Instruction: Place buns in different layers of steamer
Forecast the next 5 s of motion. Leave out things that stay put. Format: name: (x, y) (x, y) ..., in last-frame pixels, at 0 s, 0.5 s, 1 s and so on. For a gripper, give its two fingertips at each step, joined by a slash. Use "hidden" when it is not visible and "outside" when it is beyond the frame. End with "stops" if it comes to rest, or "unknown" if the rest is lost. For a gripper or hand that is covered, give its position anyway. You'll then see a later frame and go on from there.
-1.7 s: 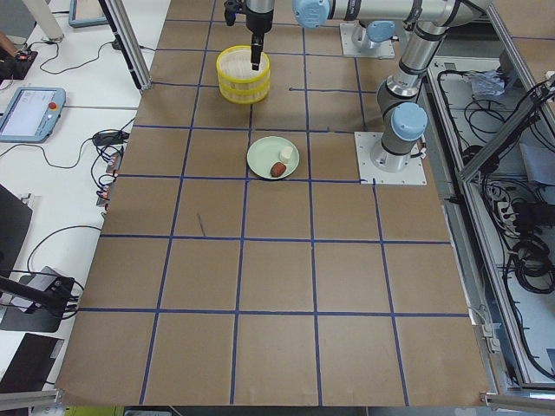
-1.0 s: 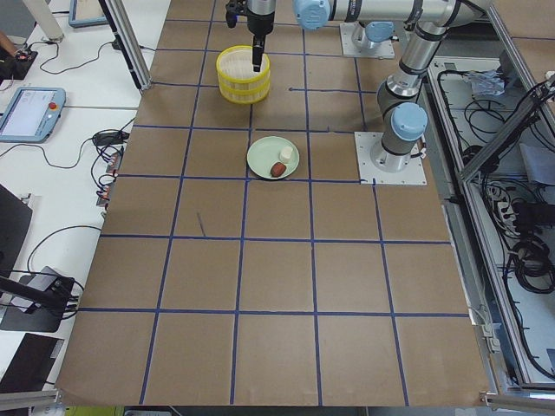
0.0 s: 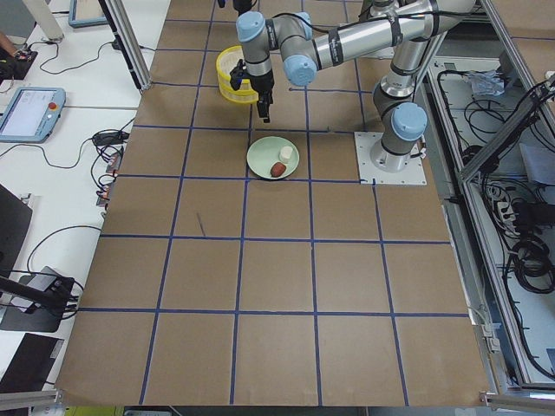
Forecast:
white bun: (286, 153) (286, 153) (286, 153) (286, 153) (283, 151) (278, 147) (272, 143) (260, 114) (247, 83) hidden hidden
yellow steamer layer: (243, 68) (243, 68) (247, 63) (252, 46) (256, 26) (259, 16) (261, 7) (261, 5) (261, 4) (259, 6) (257, 11)
right gripper: (266, 122)/(265, 113) (275, 144)/(274, 135) (279, 152)/(278, 144) (281, 157)/(281, 148) (280, 155)/(280, 147) (276, 150)/(276, 142) (271, 145)/(271, 138) (259, 115)/(259, 109) (246, 83)/(247, 78) (238, 78)/(240, 72) (232, 90)/(235, 82)
left gripper: (243, 31)/(243, 24) (244, 54)/(244, 46) (248, 50)/(248, 45) (252, 32)/(252, 28) outside outside outside outside outside outside outside

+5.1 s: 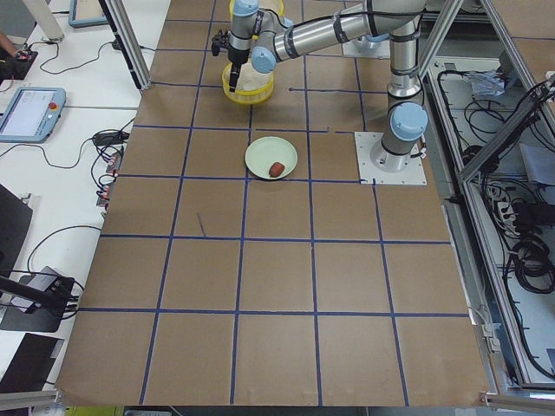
brown bun: (277, 169) (277, 169) (277, 169) (277, 169) (276, 168) (268, 155) (254, 123) (246, 100) (244, 83) (242, 66) (240, 63)
yellow steamer layer: (257, 11) (252, 37) (246, 62) (246, 65) stops
right gripper: (232, 92)/(234, 83) (250, 129)/(251, 120) (268, 166)/(268, 157) (272, 170)/(273, 162) (274, 171)/(275, 164) (266, 156)/(266, 150) (252, 124)/(253, 118) (245, 101)/(246, 95) (243, 84)/(244, 78) (242, 67)/(242, 61) (239, 67)/(240, 60)

